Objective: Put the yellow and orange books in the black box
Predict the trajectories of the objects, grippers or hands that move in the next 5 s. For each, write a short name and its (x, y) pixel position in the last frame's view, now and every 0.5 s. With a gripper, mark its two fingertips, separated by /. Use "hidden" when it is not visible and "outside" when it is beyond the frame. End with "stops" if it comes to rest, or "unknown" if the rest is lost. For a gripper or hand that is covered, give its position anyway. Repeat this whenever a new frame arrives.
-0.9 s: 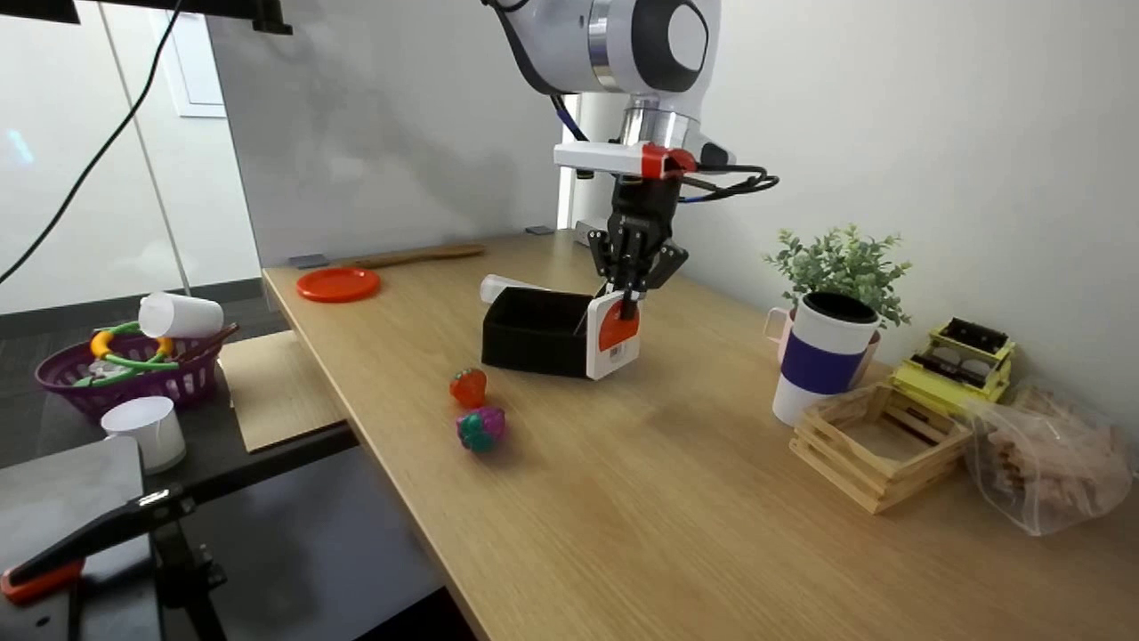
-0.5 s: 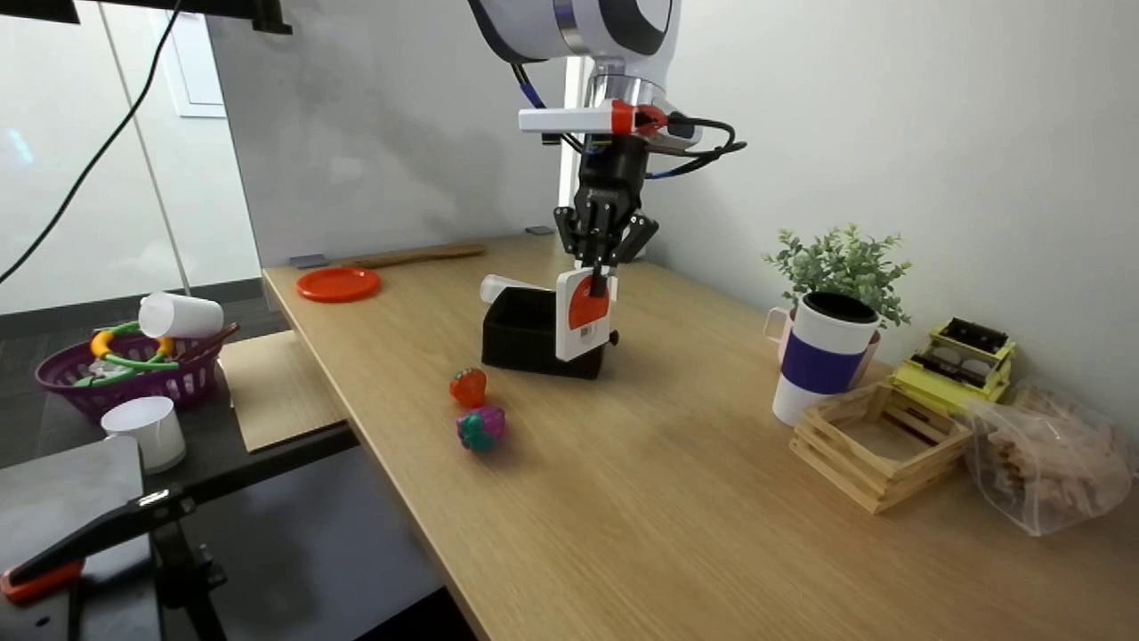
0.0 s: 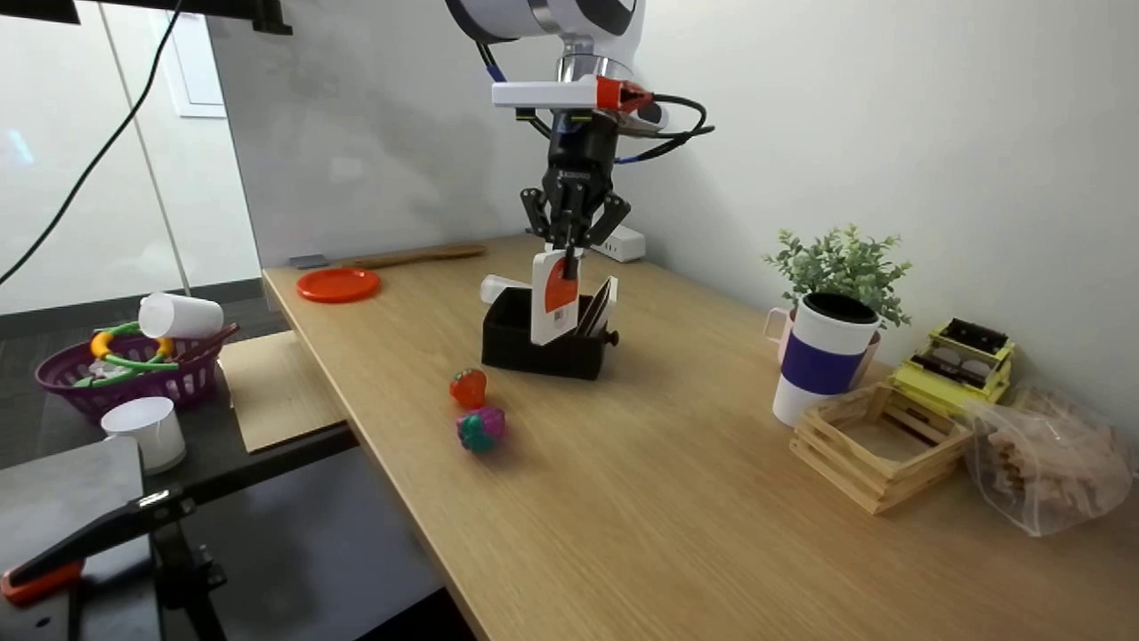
orange and white book: (555, 296) (576, 301) (594, 301) (591, 296) (577, 278) (564, 264) (564, 265) (561, 285) (557, 278) (564, 270) (580, 263)
gripper: (568, 280)/(558, 278) (589, 292)/(578, 290) (600, 287)/(590, 286) (598, 284)/(588, 284) (584, 260)/(575, 260) (572, 245)/(562, 245) (572, 246)/(562, 246) (570, 268)/(561, 267) (562, 265)/(553, 264) (570, 250)/(560, 250) (589, 247)/(580, 247)

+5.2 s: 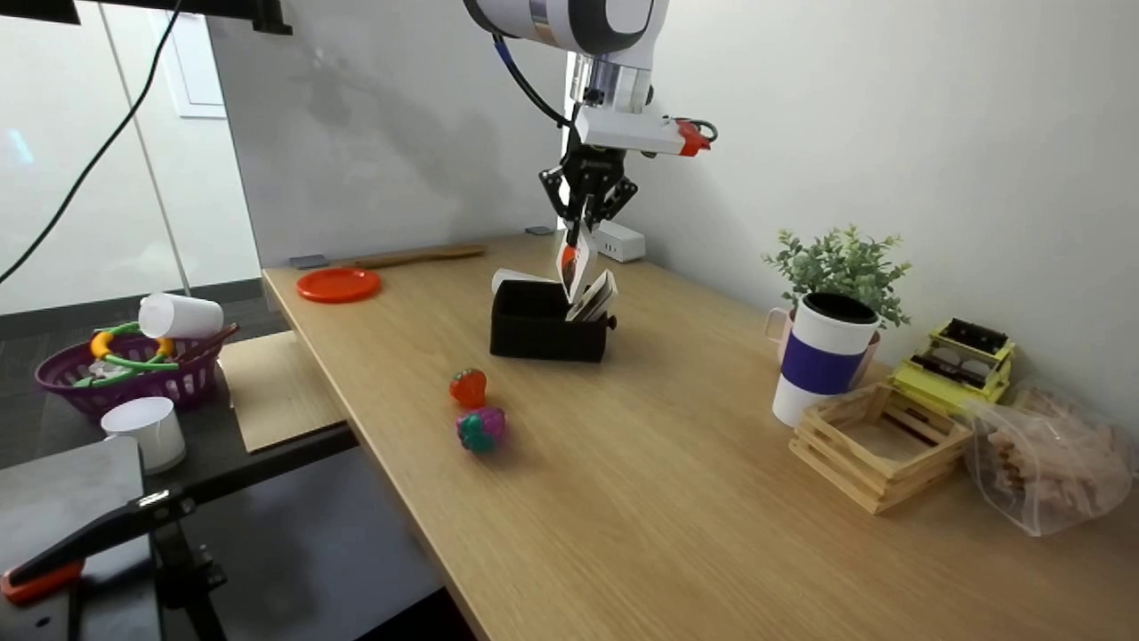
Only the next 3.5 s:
orange and white book: (575, 260) (559, 266) (557, 295) (558, 302) (563, 304) stops
gripper: (582, 245)/(574, 245) (566, 248)/(558, 248) (564, 282)/(556, 280) (566, 294)/(558, 292) (570, 292)/(556, 288) (585, 288)/(543, 277) (594, 285)/(542, 271) (615, 267)/(560, 260)

